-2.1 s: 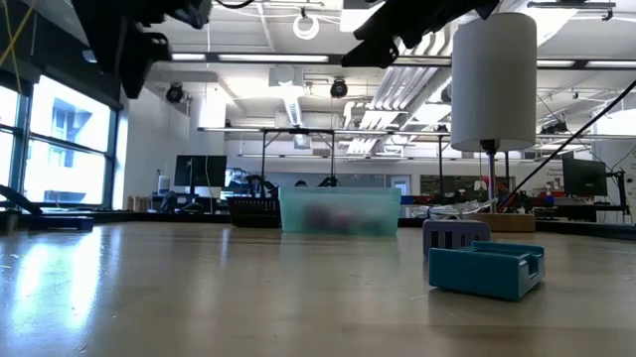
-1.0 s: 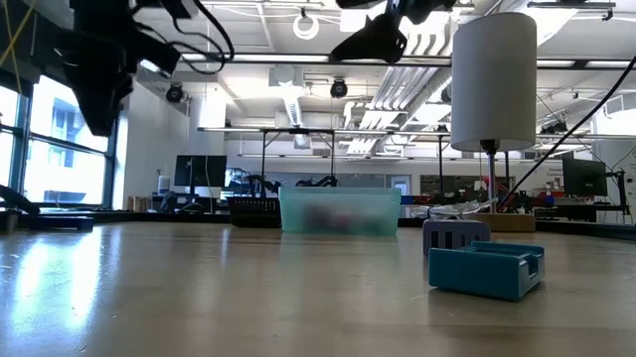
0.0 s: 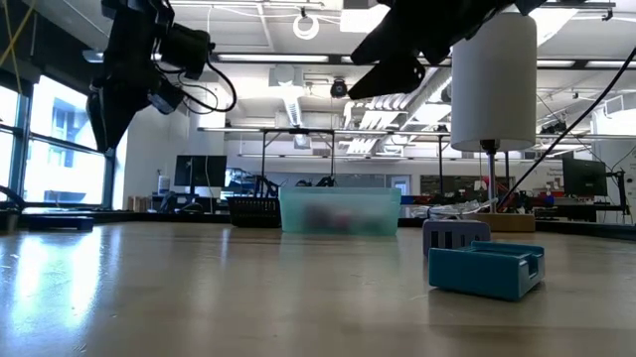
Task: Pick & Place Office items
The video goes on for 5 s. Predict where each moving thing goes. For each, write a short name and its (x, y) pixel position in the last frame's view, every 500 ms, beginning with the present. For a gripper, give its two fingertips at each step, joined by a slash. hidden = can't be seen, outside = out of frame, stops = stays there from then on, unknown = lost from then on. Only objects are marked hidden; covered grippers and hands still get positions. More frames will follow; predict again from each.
dark blue stapler: (61, 223) (61, 223) (61, 223) (61, 223) (61, 223) (126, 190) (191, 158) (237, 149) (254, 176) hidden hidden
robot's left gripper: (102, 149)/(110, 145) (77, 176)/(76, 183) (76, 200)/(65, 206) (78, 213)/(69, 215) (45, 224)/(28, 227) (52, 223)/(39, 225) (134, 170)/(125, 168) (266, 151)/(265, 150) (262, 188)/(270, 187) (260, 192)/(271, 191) (265, 174)/(276, 175)
robot's right gripper: (351, 60)/(348, 94) (346, 61)/(343, 90) (346, 62)/(344, 92) (347, 63)/(344, 93) (347, 64)/(344, 93) (348, 64)/(344, 92) (352, 60)/(343, 90) (345, 93)/(338, 116) (335, 110)/(328, 127) stops

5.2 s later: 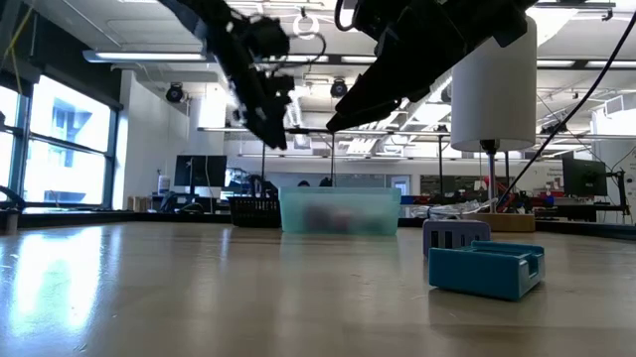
robot's left gripper: (274, 146)/(284, 148) (265, 114)/(271, 109) (206, 62)/(201, 47) (132, 48)/(109, 29) (142, 53)/(137, 44) (131, 78)/(127, 77) (102, 61)/(88, 54) (72, 59)/(49, 46) (76, 58)/(54, 45) (96, 60)/(80, 51) (113, 67)/(103, 62)
robot's right gripper: (335, 111)/(327, 127) (322, 80)/(315, 109) outside/(291, 7) outside outside/(387, 42) outside/(415, 30) outside (517, 65)/(426, 91) (483, 122)/(408, 129) (487, 166)/(397, 177) (520, 217)/(423, 224)

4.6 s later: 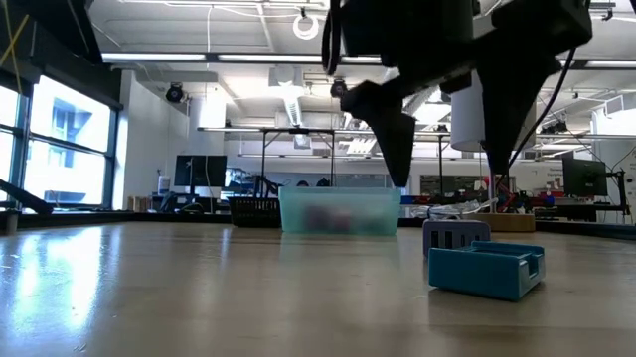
grey slotted box: (456, 239) (463, 239) (463, 239) (463, 239) (463, 239) (463, 239) (456, 239) (447, 239) (443, 239) stops
robot's left gripper: (100, 61)/(85, 53) (118, 68)/(109, 63) (142, 72)/(136, 66) (160, 81)/(155, 78) (172, 99)/(161, 99) (166, 98)/(148, 95) (147, 91)/(122, 85) stops
robot's right gripper: (493, 176)/(404, 187) (522, 224)/(426, 229) (516, 262)/(425, 258) (494, 269)/(414, 255) (478, 270)/(391, 255) (481, 271)/(394, 258) (476, 270)/(390, 259) (464, 270)/(385, 257) (459, 269)/(385, 257) (451, 270)/(377, 256) (467, 270)/(387, 256)

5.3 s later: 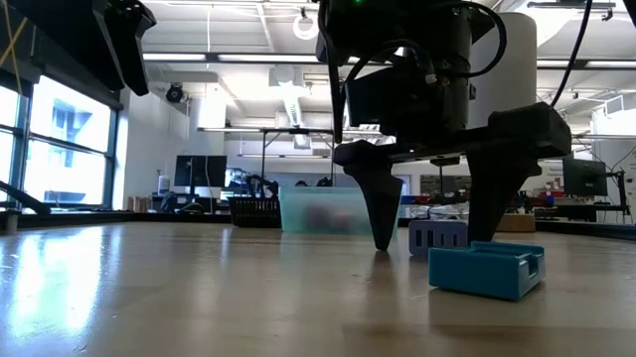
grey slotted box: (440, 239) (441, 239) (441, 239) (418, 178) (395, 117) (371, 110) (348, 185) (344, 196) (344, 201) hidden hidden
robot's left gripper: (145, 93)/(122, 90) (145, 93)/(122, 90) (145, 93)/(122, 90) (135, 117)/(103, 122) (128, 154)/(85, 161) (124, 175)/(72, 180) (91, 188)/(23, 195) (104, 187)/(41, 192) stops
robot's right gripper: (474, 270)/(395, 257) (484, 268)/(407, 254) (466, 268)/(421, 254) (428, 262)/(414, 249) (374, 111)/(379, 102) (352, 113)/(367, 114) (337, 188)/(353, 185) (328, 198)/(345, 196) (335, 195)/(352, 191) (328, 194)/(346, 193) (325, 190)/(343, 189)

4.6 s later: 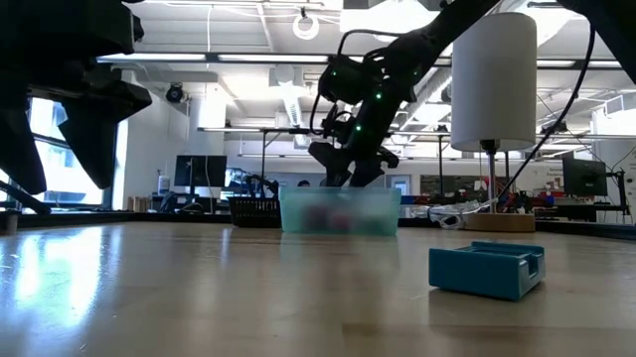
robot's left gripper: (103, 186)/(41, 192) (102, 188)/(39, 194) (102, 188)/(39, 194) (95, 191)/(30, 196) (23, 205)/outside outside outside outside outside outside outside
robot's right gripper: (328, 194)/(347, 193) (325, 190)/(343, 189) (318, 190)/(337, 191) (314, 171)/(332, 172) (293, 103)/(311, 106) (290, 63)/(311, 71) (290, 61)/(311, 71) (288, 53)/(308, 71) (291, 35)/(312, 60) (289, 27)/(310, 54) outside/(319, 34)

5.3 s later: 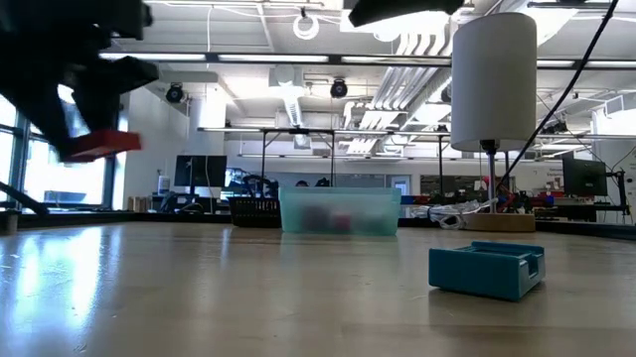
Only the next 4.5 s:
flat red box: (101, 145) (210, 128) (262, 131) (265, 185) hidden hidden hidden hidden hidden hidden
robot's left gripper: (103, 154)/(73, 156) (204, 131)/(200, 136) (256, 138)/(263, 134) (255, 192)/(265, 189) (257, 196)/(273, 191) (264, 175)/(278, 170) (249, 169)/(260, 165) (210, 187)/(216, 185) (206, 187)/(208, 184) (206, 185)/(206, 182)
robot's right gripper: outside/(348, 22) outside/(371, 30) (348, 98)/(366, 104) (345, 104)/(363, 105) (343, 105)/(362, 105) (337, 76)/(352, 80) (329, 83)/(343, 96) (358, 4)/(351, 26) (543, 67)/(481, 89) (558, 109)/(489, 122)

